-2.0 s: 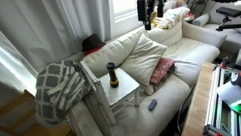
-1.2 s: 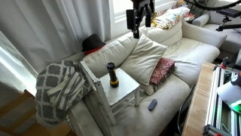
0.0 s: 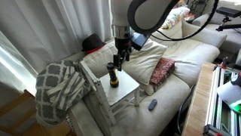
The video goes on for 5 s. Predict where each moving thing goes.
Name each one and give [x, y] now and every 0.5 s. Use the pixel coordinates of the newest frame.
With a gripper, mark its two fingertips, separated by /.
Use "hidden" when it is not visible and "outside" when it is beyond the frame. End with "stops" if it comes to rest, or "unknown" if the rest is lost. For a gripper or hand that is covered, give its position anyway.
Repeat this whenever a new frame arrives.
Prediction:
black and yellow flashlight: [113, 76] [113, 76] [113, 76] [113, 76] [112, 75] [112, 75] [114, 76] [116, 80] [112, 84] stops
gripper: [127, 61]/[120, 70] [127, 63]/[121, 72] [122, 68]/[116, 76] [117, 69]/[111, 76] [114, 72]/[108, 77] [112, 72]/[109, 75] [115, 72]/[112, 76] [116, 74]/[112, 78] [113, 77]/[108, 80] [112, 80]/[107, 83] [110, 77]/[103, 82]

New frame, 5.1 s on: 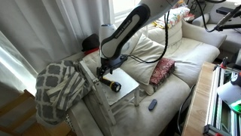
gripper: [111, 74]/[102, 79] [126, 64]/[118, 69] [139, 65]/[131, 70] [140, 66]/[132, 71] [148, 76]/[141, 79] [147, 84]/[141, 86] [144, 86]/[137, 87] [143, 87]/[137, 90] [143, 89]/[138, 93] [141, 88]/[136, 93] [139, 86]/[134, 91]

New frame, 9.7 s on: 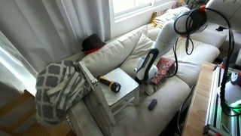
clear plastic water bottle: [137, 89] [137, 89] [137, 89] [137, 90] [137, 90] [137, 90] [137, 89] [136, 89] [136, 87] [139, 83] [142, 91]
gripper: [138, 87]/[135, 92] [138, 87]/[135, 92] [139, 87]/[135, 93] [139, 87]/[135, 93] [140, 88]/[136, 94] [141, 90]/[138, 93] [141, 90]/[138, 93] [140, 90]/[138, 92] [140, 88]/[138, 90] [142, 81]/[140, 82] [144, 75]/[143, 76]

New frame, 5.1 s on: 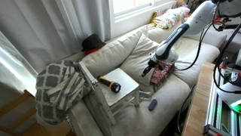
clear plastic water bottle: [143, 94] [142, 94] [142, 94] [142, 94] [142, 94] [142, 94] [142, 94] [142, 95] [142, 94] [142, 88] [142, 83]
gripper: [144, 76]/[143, 77] [142, 83]/[139, 87] [141, 84]/[139, 89] [140, 86]/[138, 91] [138, 89]/[138, 95] [137, 89]/[136, 95] [138, 90]/[138, 96] [138, 92]/[139, 97] [138, 92]/[139, 96] [139, 90]/[139, 93] [140, 83]/[139, 86]

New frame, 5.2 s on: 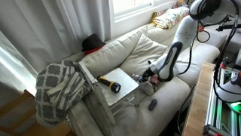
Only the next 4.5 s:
clear plastic water bottle: [142, 80] [141, 75] [140, 74] [136, 68] [132, 65] [130, 65] [128, 66] [127, 69] [123, 69] [122, 68]
gripper: [140, 79]/[140, 82] [140, 72]/[139, 76] [139, 71]/[139, 74] [135, 65]/[134, 69] [130, 61]/[131, 65] [127, 61]/[129, 65] [127, 62]/[128, 66] [125, 66]/[127, 70] [122, 67]/[124, 72] [120, 65]/[122, 69]

